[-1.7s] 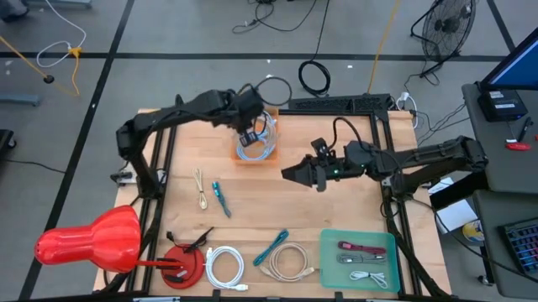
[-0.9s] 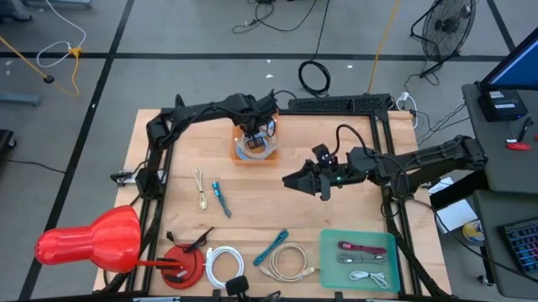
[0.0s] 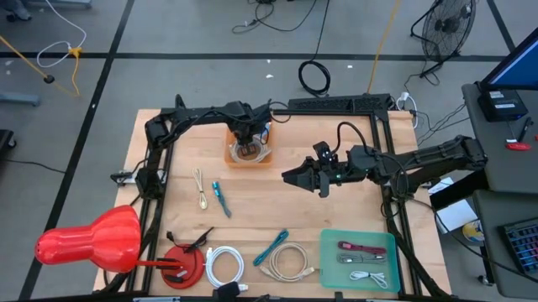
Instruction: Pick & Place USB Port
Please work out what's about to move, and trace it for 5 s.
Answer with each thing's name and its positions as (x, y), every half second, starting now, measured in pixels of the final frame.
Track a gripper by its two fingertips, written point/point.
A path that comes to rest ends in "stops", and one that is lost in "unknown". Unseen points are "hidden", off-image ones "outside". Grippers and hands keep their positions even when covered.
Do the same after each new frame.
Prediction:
teal bundled cable: (221, 199) (221, 199) (221, 199) (221, 199) (221, 199) (221, 199) (221, 199) (223, 199) (226, 196) (246, 176) (268, 159)
robot's left gripper: (242, 140)/(243, 142) (242, 135)/(245, 142) (241, 125)/(245, 132) (222, 161)/(228, 167) (216, 189)/(224, 191) (216, 200)/(224, 201) (215, 200)/(223, 201) (223, 207)/(231, 208) (227, 208)/(228, 208) (252, 181)/(252, 181) (274, 167)/(274, 167)
robot's right gripper: (284, 177)/(283, 174) (284, 177)/(283, 174) (284, 178)/(283, 174) (283, 183)/(284, 179) (290, 196)/(290, 192) (297, 200)/(298, 195) (298, 199)/(298, 194) (298, 200)/(299, 194) (299, 201)/(299, 196) (293, 197)/(292, 192) (292, 175)/(288, 170)

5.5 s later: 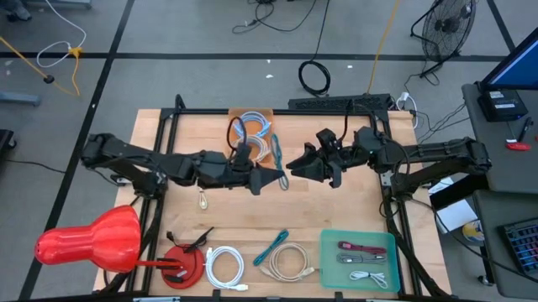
teal bundled cable: (279, 162) (282, 164) (293, 171) (292, 172) (300, 187) (324, 218) (345, 249) (356, 265) (362, 270) (366, 273) (366, 273)
robot's left gripper: (284, 173)/(285, 173) (287, 176)/(287, 176) (297, 184)/(297, 184) (297, 185)/(298, 186) (293, 201)/(294, 205) (282, 201)/(281, 205) (269, 212)/(269, 216) (264, 218)/(263, 223) (260, 222)/(260, 228) stops
robot's right gripper: (291, 170)/(287, 165) (291, 171)/(287, 166) (291, 172)/(287, 167) (290, 172)/(289, 171) (292, 183)/(292, 182) (324, 220)/(323, 219) (342, 259)/(342, 258) (368, 268)/(368, 266) (372, 271)/(372, 270) (370, 270)/(370, 268) (368, 268)/(368, 266)

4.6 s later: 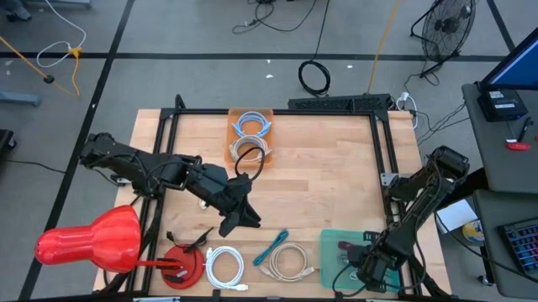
robot's left gripper: (260, 222)/(259, 228) (260, 222)/(259, 228) (258, 222)/(258, 228) (259, 221)/(258, 227) (258, 214)/(258, 220) (249, 196)/(252, 200) (248, 176)/(252, 179) (203, 176)/(209, 178) (195, 189)/(201, 190) (194, 193)/(200, 194) (197, 193)/(203, 193)
robot's right gripper: (370, 270)/(369, 268) (368, 268)/(368, 267) (367, 276)/(367, 269) (365, 272)/(365, 265) (320, 236)/(321, 230) (307, 218)/(303, 213) (329, 220)/(322, 218) (320, 202)/(314, 200) (312, 198)/(308, 195) stops

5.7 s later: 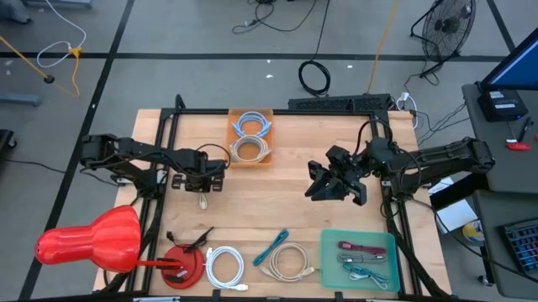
cream bundled cable: (200, 189) (206, 188) (219, 181) (241, 166) (248, 159) (260, 169) (283, 176) (290, 175) (293, 177) (318, 198) (349, 225)
robot's left gripper: (198, 193)/(203, 194) (203, 193)/(204, 193) (222, 186)/(222, 186) (243, 173)/(243, 173) (250, 166)/(250, 166) (262, 176)/(262, 176) (283, 182)/(283, 182) (292, 182)/(292, 182) (292, 183)/(292, 183) (281, 197)/(280, 198) (279, 198)/(278, 199)
robot's right gripper: (311, 197)/(307, 194) (311, 197)/(306, 195) (310, 198)/(305, 195) (308, 194)/(303, 192) (296, 181)/(294, 179) (292, 168)/(289, 166) (290, 171)/(286, 167) (293, 172)/(287, 168) (290, 172)/(290, 172) (299, 188)/(299, 188) (342, 224)/(342, 224)

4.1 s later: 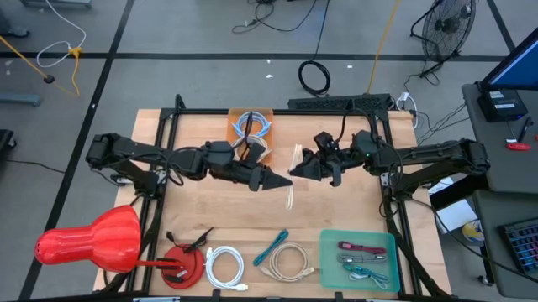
cream bundled cable: (293, 177) (324, 203) (355, 230) (375, 248) (373, 255) (367, 261) (363, 267) (362, 269) (364, 270) stops
robot's left gripper: (292, 183)/(292, 184) (281, 196)/(279, 197) (279, 198)/(278, 199) (279, 196)/(279, 197) (278, 193)/(278, 194) (270, 200)/(270, 202) (267, 202)/(266, 203) stops
robot's right gripper: (290, 172)/(290, 172) (302, 191)/(302, 191) (353, 229)/(353, 229) (376, 243)/(376, 243) (374, 245)/(374, 245) (369, 255)/(369, 255) (366, 265)/(366, 265) (362, 272)/(362, 272) (369, 266)/(369, 266) (365, 273)/(365, 270) (344, 257)/(344, 251)

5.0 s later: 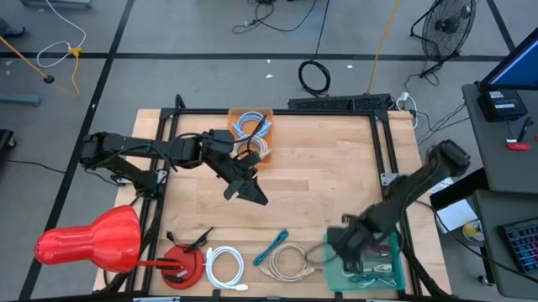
robot's left gripper: (267, 203)/(266, 204) (270, 200)/(269, 201) (262, 226)/(261, 228) (232, 237)/(233, 240) (235, 232)/(234, 236) (232, 245)/(229, 253) (233, 244)/(226, 258) (235, 241)/(229, 255) (229, 247)/(228, 249) (231, 244)/(230, 249) (229, 235)/(229, 248)
robot's right gripper: (344, 257)/(344, 251) (309, 191)/(311, 187) (304, 170)/(305, 166) (305, 168)/(305, 163) (304, 171)/(305, 167) (303, 177)/(304, 173) stops

